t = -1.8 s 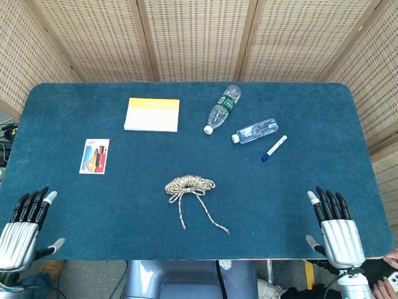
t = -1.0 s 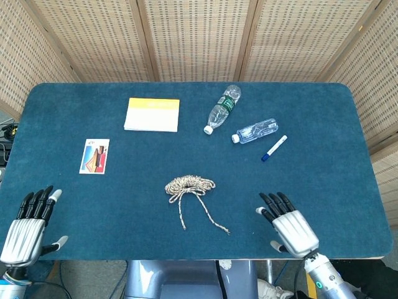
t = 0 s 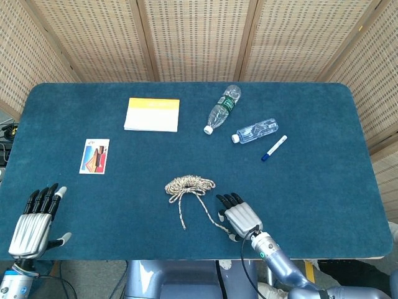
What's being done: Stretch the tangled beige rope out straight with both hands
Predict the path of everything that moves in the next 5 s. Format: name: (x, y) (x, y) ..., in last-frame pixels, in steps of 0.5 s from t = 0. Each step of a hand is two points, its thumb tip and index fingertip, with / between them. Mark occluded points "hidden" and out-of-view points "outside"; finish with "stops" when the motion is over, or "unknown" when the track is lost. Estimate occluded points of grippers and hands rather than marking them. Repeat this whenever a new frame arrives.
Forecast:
left robot hand: (70, 234)/(65, 188) (71, 234)/(66, 188) (72, 234)/(68, 188) (72, 234)/(68, 189) (72, 234)/(69, 189) (76, 232)/(75, 187) (103, 223)/(114, 184) (147, 217)/(163, 197) (169, 214)/(179, 206) (178, 217)/(185, 211) (183, 221)/(190, 215)
right robot hand: (230, 236)/(221, 220) (224, 235)/(217, 220) (224, 227)/(218, 215) (223, 226)/(219, 218) (222, 225)/(220, 220) (221, 223)/(220, 219) (222, 217)/(220, 213) (224, 212)/(222, 208) stops

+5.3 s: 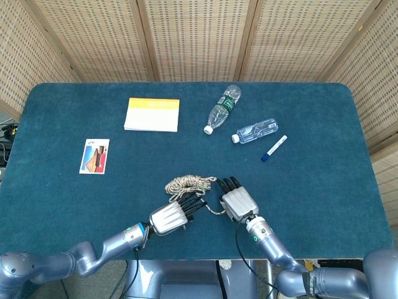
left robot hand: (185, 223)/(192, 218) (186, 224)/(193, 219) (187, 224)/(193, 219) (187, 223)/(193, 218) (188, 222)/(193, 218) (183, 218)/(188, 214) (168, 206)/(173, 203) (133, 187)/(138, 183) (108, 181)/(113, 177) (98, 184)/(106, 173) (83, 192)/(90, 161)
right robot hand: (226, 211)/(223, 207) (226, 211)/(224, 207) (227, 211)/(225, 207) (227, 211)/(225, 207) (227, 211)/(225, 207) (229, 209)/(227, 206) (235, 204)/(233, 200) (257, 190)/(254, 186) (281, 182)/(278, 177) (289, 185)/(285, 172) (293, 190)/(287, 160)

